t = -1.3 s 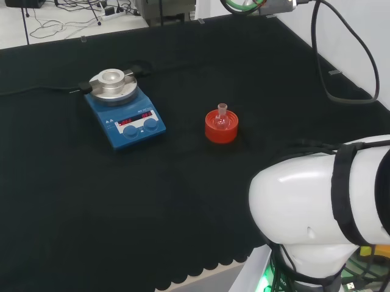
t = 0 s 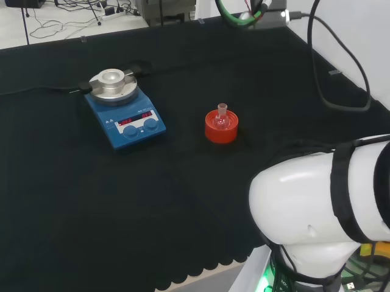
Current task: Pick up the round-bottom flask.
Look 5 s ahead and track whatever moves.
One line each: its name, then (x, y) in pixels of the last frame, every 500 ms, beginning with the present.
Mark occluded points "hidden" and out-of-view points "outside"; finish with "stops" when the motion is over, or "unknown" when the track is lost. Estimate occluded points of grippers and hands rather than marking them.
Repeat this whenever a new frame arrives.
robot's hand: outside (215, 2) (218, 31) (221, 60) (220, 80) (220, 89) (220, 99) (221, 105) (221, 108) stops

